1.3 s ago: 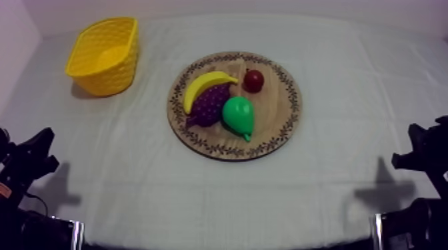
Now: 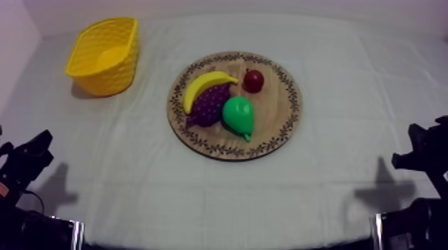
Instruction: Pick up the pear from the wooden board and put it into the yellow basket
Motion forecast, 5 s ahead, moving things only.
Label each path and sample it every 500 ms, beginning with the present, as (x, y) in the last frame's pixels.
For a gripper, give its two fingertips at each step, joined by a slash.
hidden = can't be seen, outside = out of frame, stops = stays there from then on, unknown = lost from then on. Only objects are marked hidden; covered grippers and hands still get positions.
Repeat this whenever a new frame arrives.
green toy pear: (239, 117) (239, 117) (239, 117) (239, 117) (239, 117) (239, 117) (239, 117) (239, 117) (242, 117) (206, 73) (159, 45)
robot's left gripper: (50, 136)/(50, 136) (38, 106)/(38, 106) (60, 45)/(61, 44) (164, 76)/(165, 75) (199, 106)/(207, 106) (181, 109)/(237, 106) (185, 109)/(239, 106) (207, 111)/(254, 115) (225, 113)/(256, 117) (197, 74)/(231, 74) (107, 27)/(138, 19)

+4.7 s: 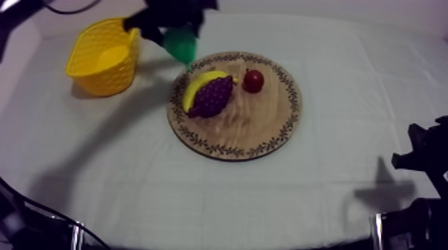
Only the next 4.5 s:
green toy pear: (180, 45) (145, 44) (110, 44) (106, 50) (110, 57) (116, 56) stops
robot's left gripper: (159, 48)/(193, 45) (88, 29)/(116, 20) (91, 48)/(115, 39) (95, 60)/(118, 52) (93, 49)/(111, 42) (88, 38)/(89, 38) (57, 78)/(57, 78) (56, 143)/(56, 143) (45, 131)/(45, 131) (45, 131)/(45, 131)

